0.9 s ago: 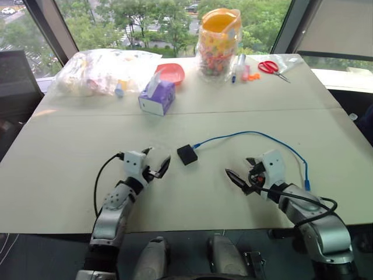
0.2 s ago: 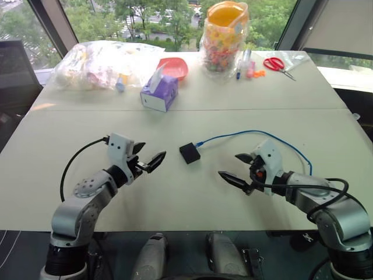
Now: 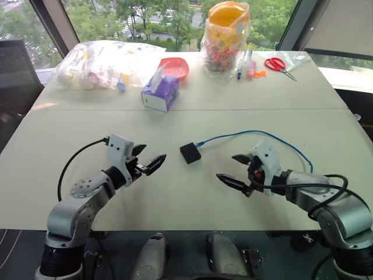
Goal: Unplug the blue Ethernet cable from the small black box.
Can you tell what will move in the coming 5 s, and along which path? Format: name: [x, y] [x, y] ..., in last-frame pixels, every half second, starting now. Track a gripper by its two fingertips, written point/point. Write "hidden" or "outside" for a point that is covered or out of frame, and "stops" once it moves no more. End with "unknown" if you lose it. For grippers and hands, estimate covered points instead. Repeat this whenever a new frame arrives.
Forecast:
small black box: [190, 153] [188, 152] [186, 151] [180, 147] [176, 128] [173, 126] [173, 129] [169, 136] [170, 139] stops
blue Ethernet cable: [268, 135] [266, 134] [263, 133] [258, 132] [255, 130] [253, 130] [255, 132] [253, 138] [252, 139] [253, 139] [254, 142]
left gripper: [147, 145]/[166, 155] [140, 140]/[157, 154] [138, 141]/[156, 155] [134, 144]/[153, 157] [149, 130]/[163, 141] [170, 121]/[174, 131] [176, 124]/[178, 131] [173, 132]/[173, 139] [174, 135]/[173, 142] stops
right gripper: [231, 157]/[216, 174] [219, 129]/[212, 152] [204, 134]/[201, 149] [190, 139]/[190, 145] [185, 122]/[185, 125] [183, 117]/[183, 122] [185, 116]/[183, 130] [189, 125]/[185, 139] [184, 130]/[181, 140] [184, 132]/[181, 141] [184, 136]/[182, 141]

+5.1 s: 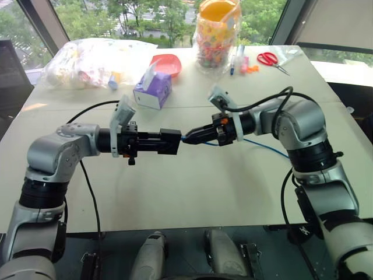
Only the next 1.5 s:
small black box: [169, 142] [166, 141] [173, 132] [179, 127]
blue Ethernet cable: [254, 143] [252, 142] [274, 134] [282, 131]
left gripper: [173, 138]/[172, 145] [170, 136]/[169, 144] [176, 127]/[177, 135] [181, 122]/[183, 129]
right gripper: [184, 136]/[182, 141] [183, 136]/[181, 141] [214, 119]/[214, 122] [224, 111]/[224, 114]

